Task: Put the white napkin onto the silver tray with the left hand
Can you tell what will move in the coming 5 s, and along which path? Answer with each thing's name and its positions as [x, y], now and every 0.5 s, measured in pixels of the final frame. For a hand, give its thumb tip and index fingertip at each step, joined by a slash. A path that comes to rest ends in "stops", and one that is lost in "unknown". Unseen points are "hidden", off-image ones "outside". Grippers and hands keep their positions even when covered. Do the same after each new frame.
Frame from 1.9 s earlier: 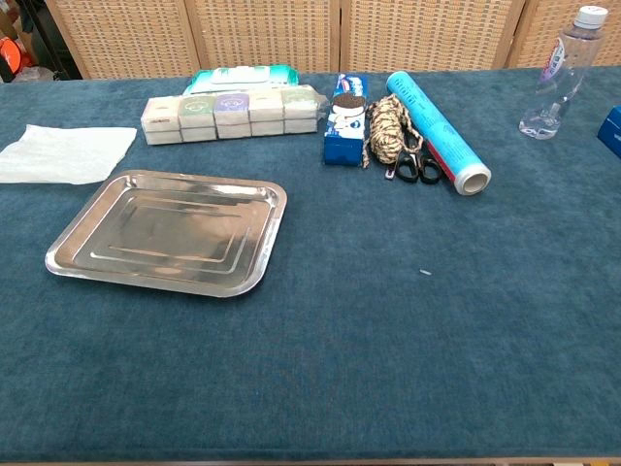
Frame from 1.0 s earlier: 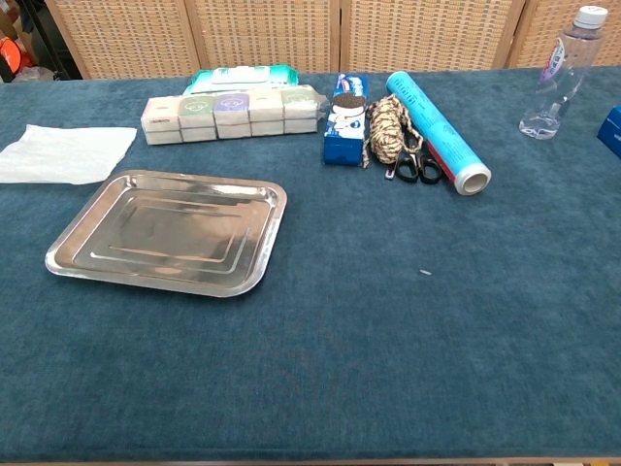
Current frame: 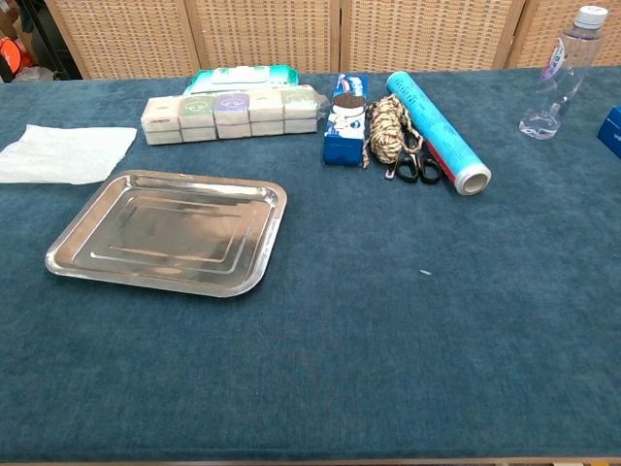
white napkin: [62, 154] [62, 154] [62, 154] [62, 154] [62, 154] [62, 153] [64, 153] [66, 148] [64, 134] [95, 109] [134, 99]
left hand: outside outside [0, 189]/[12, 153] [11, 192]/[28, 160] [21, 188]/[34, 166] [25, 182]/[28, 170] [25, 183]/[24, 176] [27, 169]/[21, 166] [29, 139]/[21, 136] [59, 108]/[49, 104] [94, 103]/[82, 100]

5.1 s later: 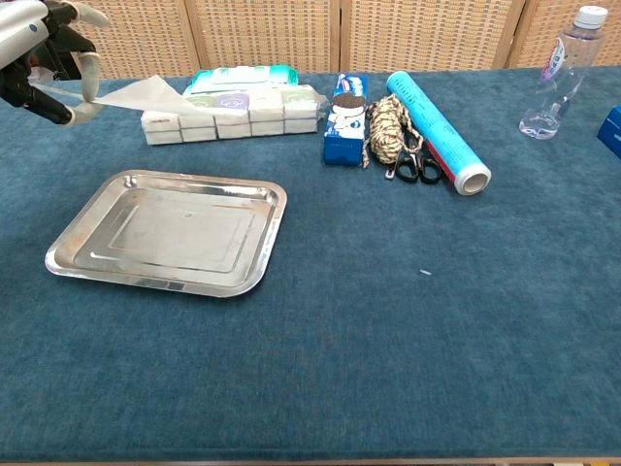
white napkin: [142, 98] [174, 162] [195, 185] [188, 198] [182, 220] [180, 225] [180, 225] [180, 225] [180, 225] [179, 227] [175, 231]
left hand: [101, 104]/[89, 100] [133, 165]/[122, 161] [152, 196]/[139, 189] [137, 209]/[103, 201] [135, 216]/[101, 210] [165, 206]/[170, 177] [149, 225]/[167, 192] [133, 237]/[151, 206] [131, 251]/[148, 222] [128, 271]/[147, 241] [122, 280]/[142, 249]

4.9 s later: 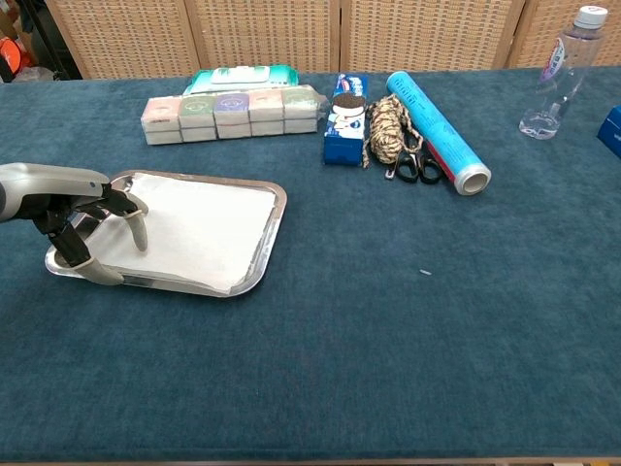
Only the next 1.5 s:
left hand: [123, 280]/[143, 249] [119, 280]/[139, 249] [142, 209]/[159, 176] [48, 160]/[65, 116]

